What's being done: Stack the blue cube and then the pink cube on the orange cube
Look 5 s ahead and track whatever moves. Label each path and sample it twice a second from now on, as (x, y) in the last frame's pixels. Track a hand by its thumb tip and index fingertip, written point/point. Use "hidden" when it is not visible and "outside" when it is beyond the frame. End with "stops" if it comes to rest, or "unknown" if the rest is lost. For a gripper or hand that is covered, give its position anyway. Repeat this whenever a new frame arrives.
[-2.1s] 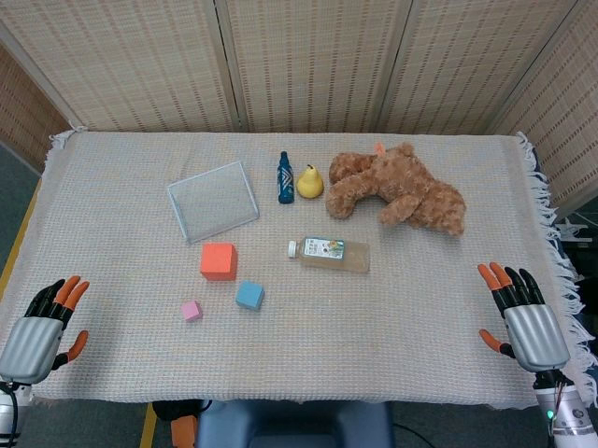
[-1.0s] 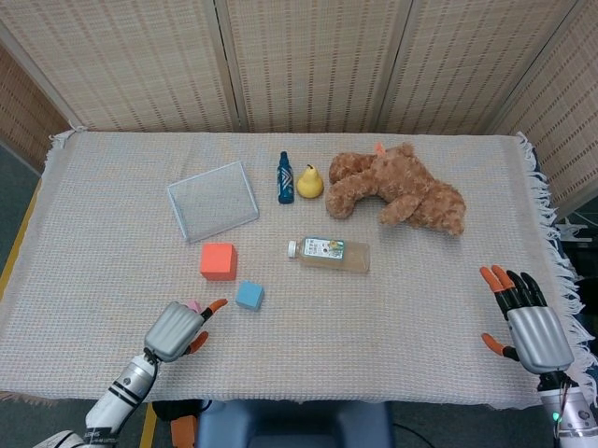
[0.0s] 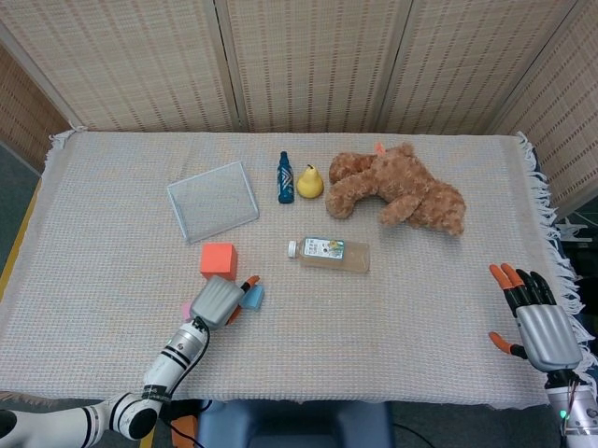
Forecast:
blue cube: (249, 296) (253, 295) (222, 272) (213, 253) (215, 254) stops
left robot hand: (240, 307)/(258, 277) (242, 303)/(256, 279) (213, 285)/(222, 257) (205, 266)/(211, 237) (207, 266)/(214, 238) (207, 269)/(214, 241) (209, 271)/(217, 242) (211, 271)/(220, 240) (209, 282)/(218, 248) (187, 326)/(196, 296) (190, 324)/(195, 296)
right robot hand: (491, 333)/(491, 265) (489, 334)/(489, 267) (484, 336)/(482, 268) (485, 336)/(484, 269) (487, 335)/(486, 269) (487, 336)/(486, 269) (487, 336)/(486, 269) (488, 337)/(486, 270) (488, 339)/(486, 270) (484, 342)/(481, 273) (484, 342)/(481, 273)

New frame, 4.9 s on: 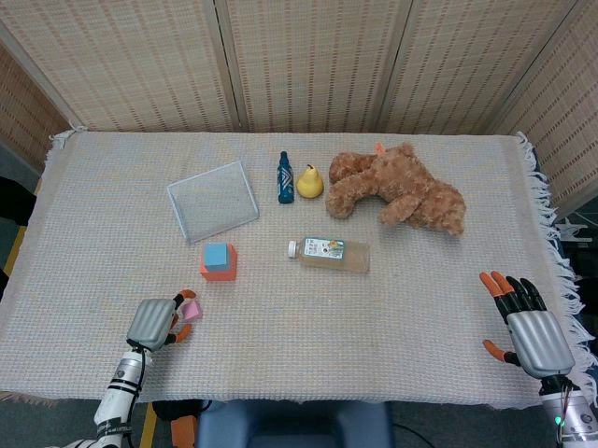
pink cube: (192, 311) (192, 310) (189, 306) (191, 288) (212, 259) (210, 246) (213, 252) stops
left robot hand: (190, 325)/(195, 295) (190, 321)/(195, 298) (189, 316)/(192, 295) (189, 300)/(194, 277) (211, 271)/(218, 247) (209, 258)/(214, 235) (212, 263)/(218, 240) (212, 265)/(219, 243) (213, 265)/(219, 242) (209, 265)/(217, 241) (192, 281)/(202, 250)

